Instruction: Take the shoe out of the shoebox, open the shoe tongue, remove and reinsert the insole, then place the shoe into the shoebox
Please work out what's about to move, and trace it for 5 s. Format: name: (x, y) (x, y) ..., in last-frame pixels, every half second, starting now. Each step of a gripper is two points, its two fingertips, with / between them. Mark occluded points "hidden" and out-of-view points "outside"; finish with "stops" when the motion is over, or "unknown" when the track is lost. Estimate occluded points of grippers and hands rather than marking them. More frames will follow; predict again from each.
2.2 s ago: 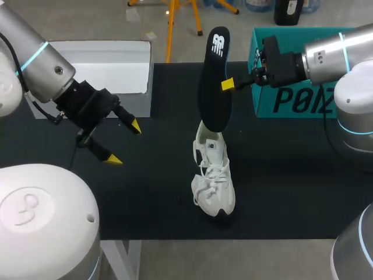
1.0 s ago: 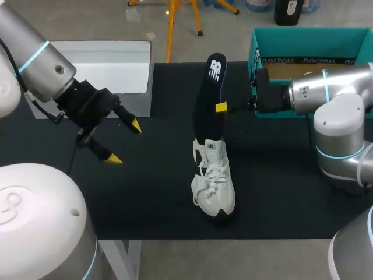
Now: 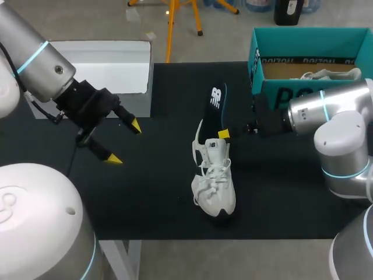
black insole: (213, 126) (210, 125) (210, 125) (210, 125) (210, 125) (210, 128) (210, 136) (210, 140) (210, 142) (210, 153) (211, 155)
robot's right gripper: (219, 137)/(219, 137) (216, 133)/(216, 133) (216, 133)/(216, 133) (212, 131)/(219, 130) (212, 125)/(220, 124) (214, 126)/(214, 126) (213, 142)/(214, 142) (212, 135)/(217, 134) (211, 129)/(213, 129) (211, 146)/(212, 145) (209, 136)/(215, 134)

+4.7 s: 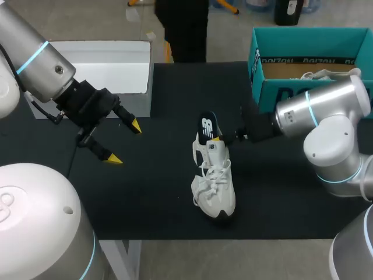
black insole: (211, 155) (211, 155) (211, 159) (212, 164) (212, 167) (213, 170) stops
robot's right gripper: (212, 145)/(213, 145) (208, 133)/(215, 131) (210, 141)/(211, 141) (207, 137)/(214, 136) (210, 137)/(211, 137) (206, 139)/(211, 138) (205, 125)/(221, 120) (202, 127)/(224, 124) (203, 128)/(221, 125) (211, 135)/(211, 135) (206, 150)/(206, 150)

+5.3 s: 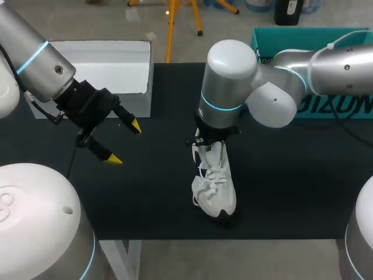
robot's right gripper: (206, 155)/(207, 155) (208, 139)/(209, 139) (210, 140)/(210, 140) (207, 153)/(208, 153) (206, 150)/(207, 150) (211, 141)/(211, 141) (204, 153)/(215, 150) (194, 146)/(220, 138) (200, 135)/(222, 128) (215, 150)/(217, 149) (209, 147)/(209, 147)

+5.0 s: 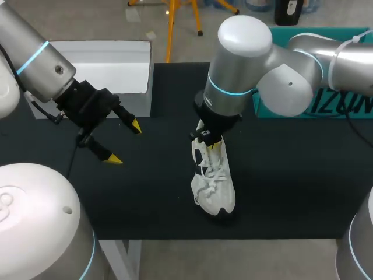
black insole: (213, 169) (213, 169) (213, 169) (213, 169) (213, 169) (212, 169) (211, 170) (212, 170) (218, 165) (227, 133) (235, 102)
white sneaker: (213, 169) (213, 169) (213, 169) (213, 169) (213, 169) (212, 169) (211, 169) (212, 170) (218, 164) (226, 132) (234, 99)
robot's right gripper: (209, 147)/(209, 147) (215, 137)/(221, 131) (211, 139)/(222, 119) (213, 133)/(212, 110) (209, 131)/(208, 110) (206, 129)/(206, 116) (208, 127)/(207, 123) (210, 129)/(210, 120) (209, 126)/(209, 123) (213, 98)/(213, 95) (236, 47)/(237, 44)

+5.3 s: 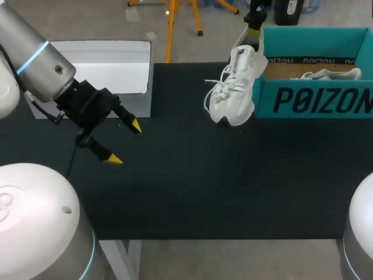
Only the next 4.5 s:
black insole: (240, 83) (247, 78) (266, 65) (287, 56) hidden hidden hidden hidden hidden hidden
white sneaker: (239, 80) (246, 74) (263, 60) (284, 46) (283, 41) (309, 43) (317, 40) (314, 46) (310, 53) (309, 64)
robot's right gripper: (255, 35)/(257, 32) (258, 34)/(260, 32) (296, 18)/(299, 17) (327, 17)/(330, 16) (329, 17)/(332, 17) (359, 23)/(362, 23) (362, 25)/(365, 25) (355, 30)/(357, 30) (351, 39)/(354, 39) (349, 57)/(351, 57)

